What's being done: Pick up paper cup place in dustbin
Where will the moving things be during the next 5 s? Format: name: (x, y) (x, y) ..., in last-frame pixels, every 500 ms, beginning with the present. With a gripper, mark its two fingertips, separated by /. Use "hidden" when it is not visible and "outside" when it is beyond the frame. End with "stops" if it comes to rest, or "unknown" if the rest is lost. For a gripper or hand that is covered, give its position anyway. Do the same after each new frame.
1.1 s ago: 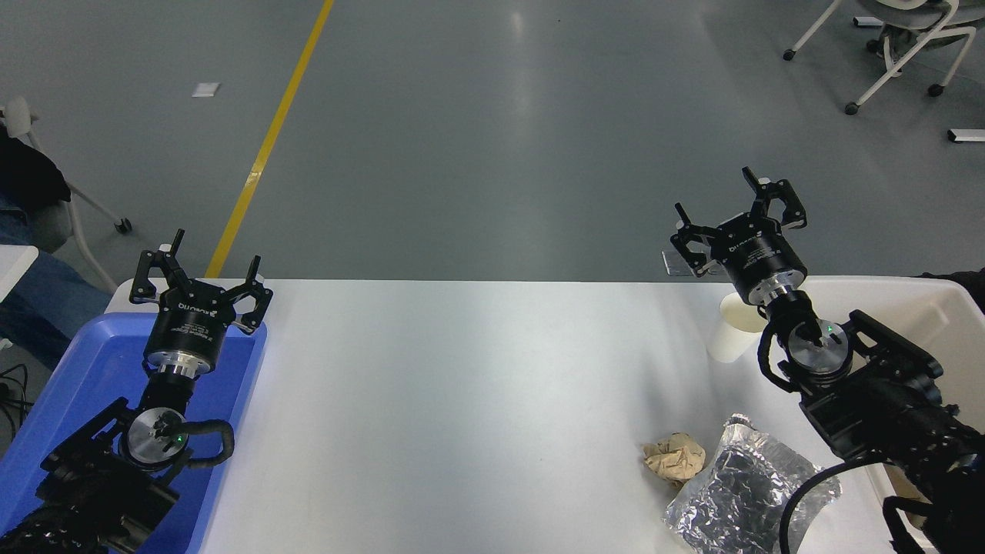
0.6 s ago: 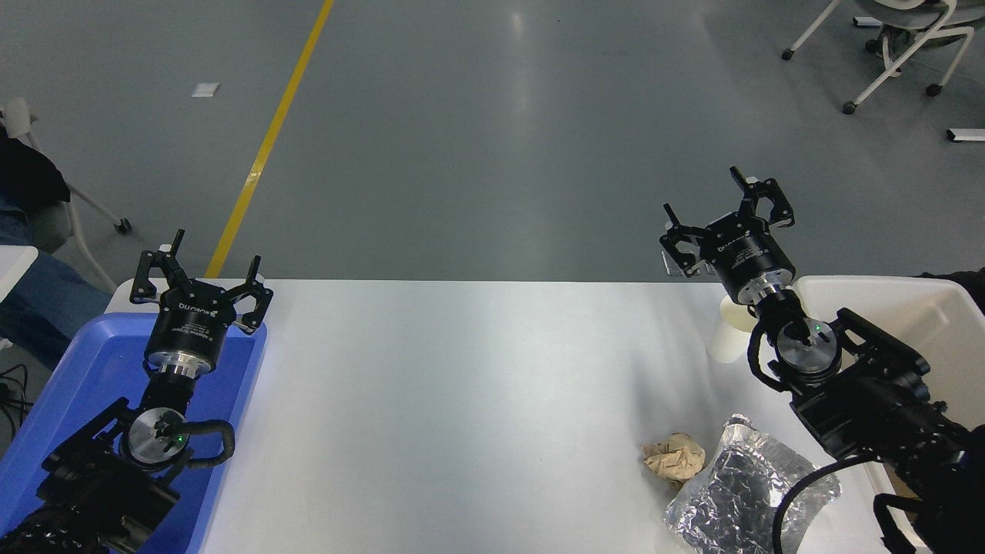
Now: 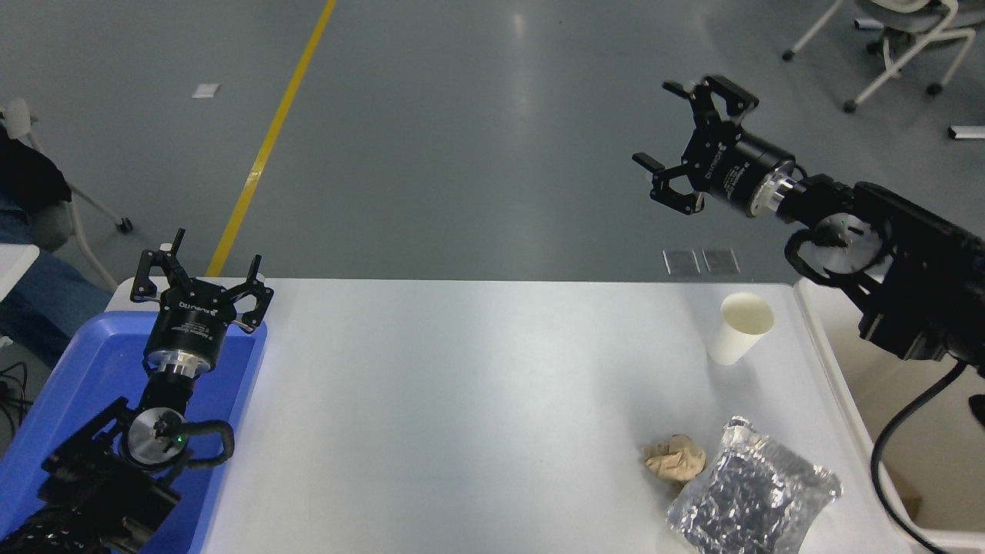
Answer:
white paper cup: (740, 326) (740, 326) (740, 326) (740, 326) (740, 326) (740, 326) (739, 326) (733, 328) (732, 310) (743, 256) (811, 244)
robot's right gripper: (668, 89)/(633, 155) (605, 223)/(651, 259) (672, 322)/(745, 324) (704, 352)/(788, 355) (728, 301)/(799, 295) (736, 293)/(796, 284) (740, 310)/(782, 307) (757, 327)/(757, 327) (754, 311)/(754, 311) (777, 236)/(777, 236) (822, 228)/(822, 228)

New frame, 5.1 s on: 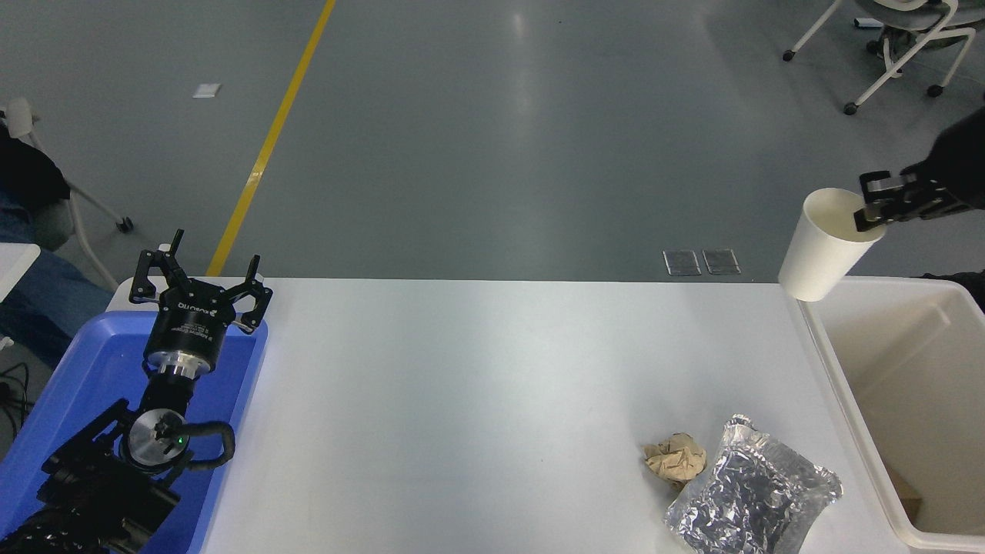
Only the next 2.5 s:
white paper cup: (827, 243) (977, 308) (932, 364) (922, 385) hidden hidden
robot's right gripper: (861, 227)/(861, 227) outside (974, 366)/(974, 366) (920, 391)/outside (874, 352)/(942, 367) (749, 303)/(816, 316)

